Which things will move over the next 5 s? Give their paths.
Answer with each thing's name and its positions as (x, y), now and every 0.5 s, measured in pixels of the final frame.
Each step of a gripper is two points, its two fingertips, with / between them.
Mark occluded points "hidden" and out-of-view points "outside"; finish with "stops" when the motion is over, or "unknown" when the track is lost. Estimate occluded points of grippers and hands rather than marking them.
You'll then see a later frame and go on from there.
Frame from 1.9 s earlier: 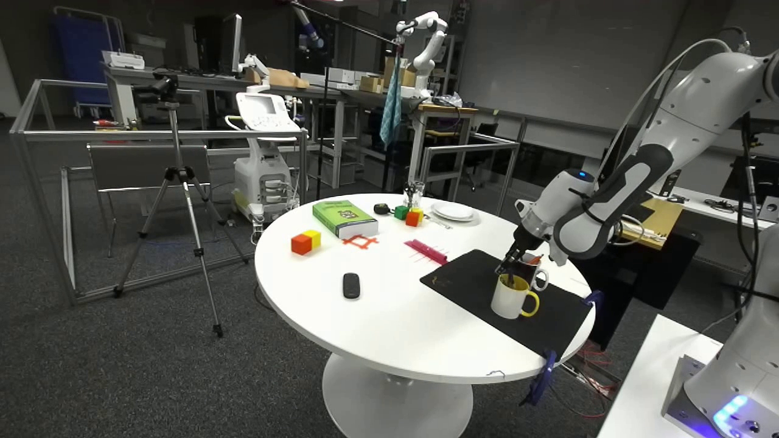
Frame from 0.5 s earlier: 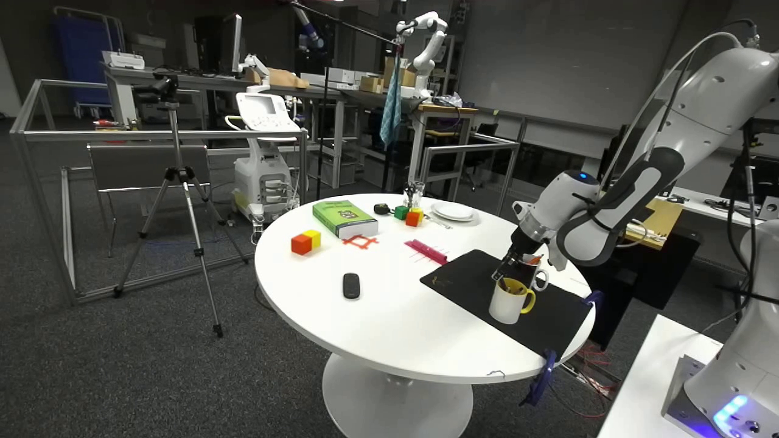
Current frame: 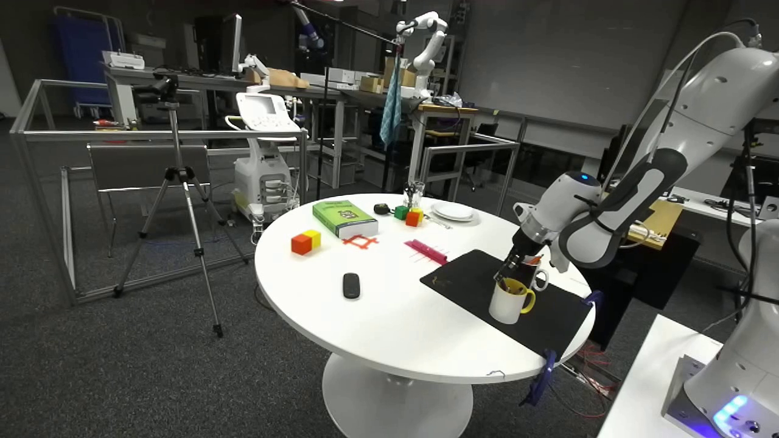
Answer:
dark blue pen: (509, 293) (509, 292) (511, 290) (507, 277) (506, 258) (505, 237) (504, 217) (515, 224) (526, 231) (533, 234) (533, 232)
gripper: (502, 267)/(496, 279) (498, 272)/(496, 275) (497, 270)/(495, 274) (495, 258)/(493, 261) (491, 235)/(489, 237) (493, 216)/(491, 218) (500, 197)/(497, 199) (512, 195)/(510, 197) (520, 212)/(518, 214) stops

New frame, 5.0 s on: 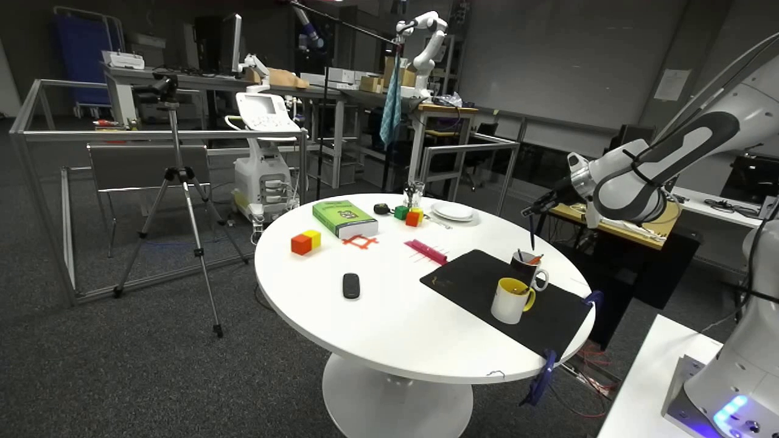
dark blue pen: (533, 232) (533, 237) (535, 245) (533, 253) (529, 260) (524, 263) stops
gripper: (524, 211)/(522, 213) (524, 215)/(523, 218) (526, 224)/(525, 227) (529, 234)/(528, 237) (526, 245)/(526, 247) (526, 251)/(525, 254) (523, 242)/(522, 252) (516, 241)/(519, 254) (526, 249)/(538, 264) (539, 251)/(560, 268) (544, 260)/(570, 276)

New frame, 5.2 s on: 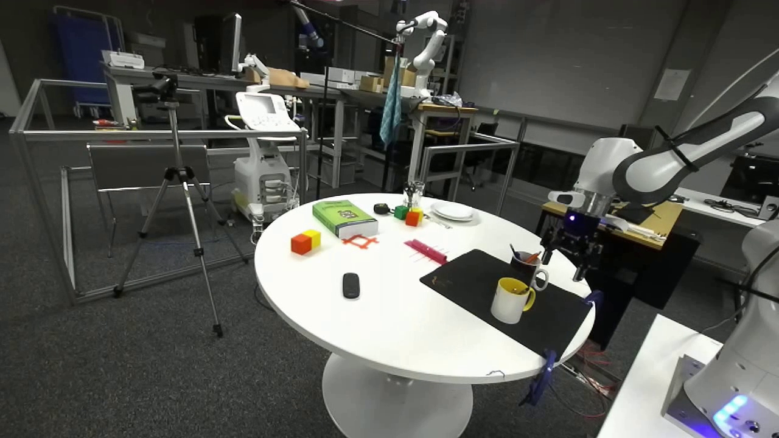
gripper: (545, 265)/(573, 281) (547, 278)/(573, 292) (550, 285)/(558, 289) (542, 285)/(542, 285) (542, 286)/(542, 286) (541, 288)/(541, 288) (538, 289)/(538, 289) (532, 294)/(533, 294) (527, 294)/(527, 295) (517, 289)/(517, 289) (512, 288)/(512, 288)

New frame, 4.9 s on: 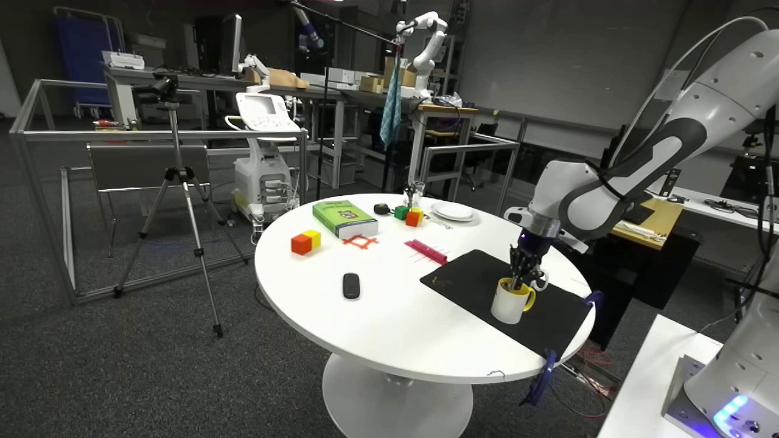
gripper: (513, 289)/(513, 289) (504, 280)/(505, 280) (499, 268)/(499, 268) (496, 258)/(496, 258) (489, 268)/(490, 274) (487, 257)/(493, 276) (493, 261)/(498, 284) (497, 263)/(498, 283) (500, 269)/(501, 289) stops

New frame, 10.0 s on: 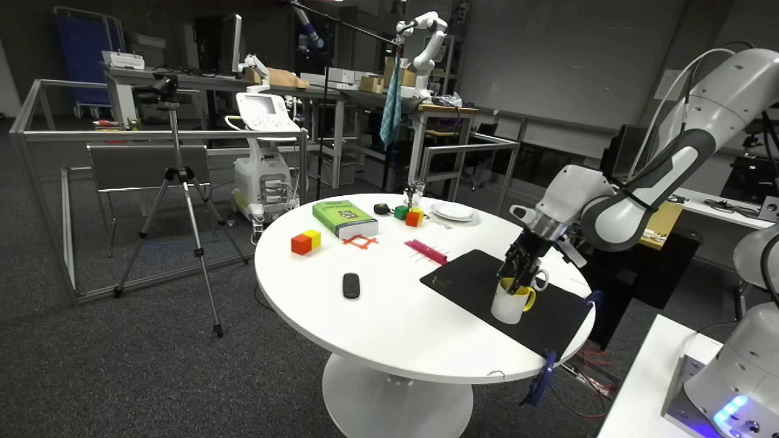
gripper: (500, 274)/(507, 293) (501, 278)/(508, 296) (499, 277)/(506, 295) (497, 277)/(505, 296) (496, 279)/(505, 299) (496, 285)/(502, 299) (497, 291)/(498, 294) (498, 290)/(498, 291) (496, 286)/(499, 293) stops

